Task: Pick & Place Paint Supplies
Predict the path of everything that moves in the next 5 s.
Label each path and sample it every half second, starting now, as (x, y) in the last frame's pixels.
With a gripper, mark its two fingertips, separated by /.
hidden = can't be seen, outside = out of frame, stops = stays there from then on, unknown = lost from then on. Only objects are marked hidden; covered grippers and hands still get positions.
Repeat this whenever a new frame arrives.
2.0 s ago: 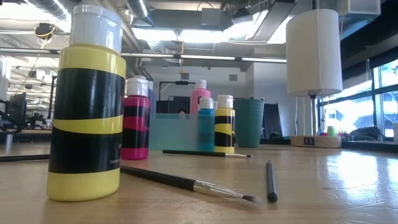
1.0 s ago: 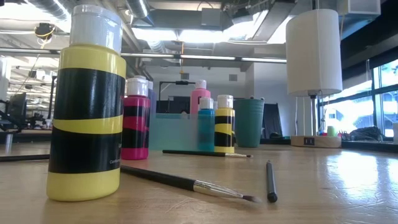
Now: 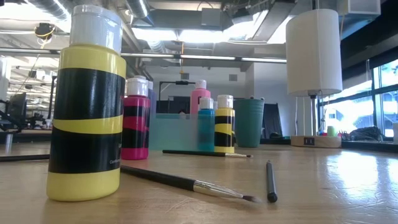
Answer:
black-handled paintbrush: hidden hidden (254, 42) (261, 45) (262, 46) (256, 45) (264, 45) (272, 59) (250, 61) (247, 75) (250, 97)
robot's left gripper: outside (101, 7)/(90, 0) (99, 11)/(88, 4) (104, 22)/(95, 18) (108, 29)/(97, 24) (107, 32)/(96, 28) (100, 40)/(88, 36) (99, 43)/(87, 39) (103, 45)/(92, 41) (101, 49)/(90, 46) (100, 50)/(90, 46)
robot's right gripper: outside outside outside (265, 16)/(266, 16) (265, 36)/(266, 36) (241, 42)/(242, 41) (265, 19)/(266, 19) (287, 46)/(288, 46) (246, 32)/(247, 32) (248, 57)/(248, 57) (247, 74)/(247, 74)

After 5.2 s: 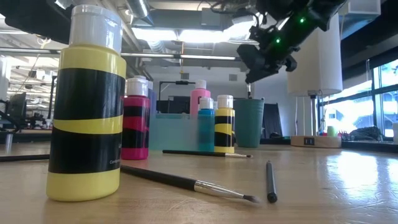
robot's left gripper: (100, 50)/(90, 46) (100, 50)/(89, 46) (99, 51)/(89, 47) (95, 54)/(83, 50) (85, 62)/(71, 59) (86, 60)/(71, 57) (83, 61)/(66, 57) (82, 61)/(66, 57) (75, 62)/(57, 56) stops
robot's right gripper: (247, 82)/(247, 82) (244, 90)/(246, 90) (240, 89)/(248, 90) (225, 56)/(232, 59) outside outside outside outside (265, 22)/(259, 37) (234, 51)/(236, 59) (223, 64)/(231, 72)

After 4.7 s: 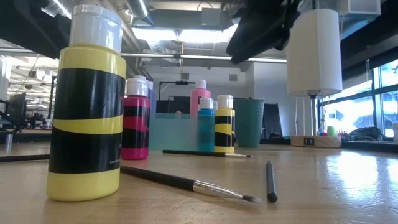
yellow paint bottle with black stripes: (225, 126) (225, 126) (225, 126) (225, 126) (225, 126) (225, 126) (225, 126) (225, 126) (227, 126) (229, 125) (229, 115)
robot's left gripper: (76, 62)/(58, 57) (76, 62)/(58, 57) (75, 63)/(56, 58) (71, 67)/(52, 61) (70, 66)/(51, 61) (70, 66)/(51, 61) (70, 67)/(51, 62) (70, 67)/(51, 61) (70, 67)/(51, 61) (69, 67)/(49, 61) (66, 68)/(46, 62)
robot's right gripper: (228, 54)/(233, 63) (231, 72)/(238, 78) (231, 89)/(238, 92) (227, 97)/(236, 97) (221, 100)/(231, 101) (216, 104)/(227, 106) (216, 104)/(227, 106) (218, 104)/(225, 105) (219, 104)/(224, 105) (221, 105)/(227, 106) (223, 95)/(228, 97)

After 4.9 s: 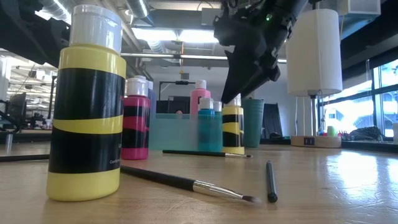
yellow paint bottle with black stripes: (233, 125) (217, 88) (197, 63) (186, 67) (184, 93) (185, 105) (185, 115) (186, 123) stops
robot's left gripper: (66, 68)/(46, 62) (66, 68)/(46, 62) (66, 68)/(46, 62) (67, 68)/(46, 62) (66, 69)/(46, 64) (67, 69)/(47, 64) (67, 69)/(47, 64) (67, 69)/(48, 64) (67, 70)/(47, 65) (58, 68)/(35, 61) (8, 5)/outside
robot's right gripper: (224, 102)/(229, 104) (212, 66)/(218, 70) (189, 24)/(194, 30) (175, 45)/(182, 49) (177, 74)/(184, 76) (183, 89)/(190, 91) (181, 101)/(188, 102) (179, 107)/(188, 109) (177, 104)/(188, 105) (169, 83)/(185, 85) (156, 49)/(174, 54)

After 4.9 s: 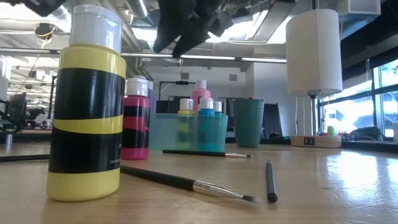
robot's left gripper: (16, 2)/outside outside outside outside outside outside outside outside outside outside outside
robot's right gripper: (157, 52)/(175, 57) (160, 30)/(175, 33) outside outside outside outside outside outside outside stops

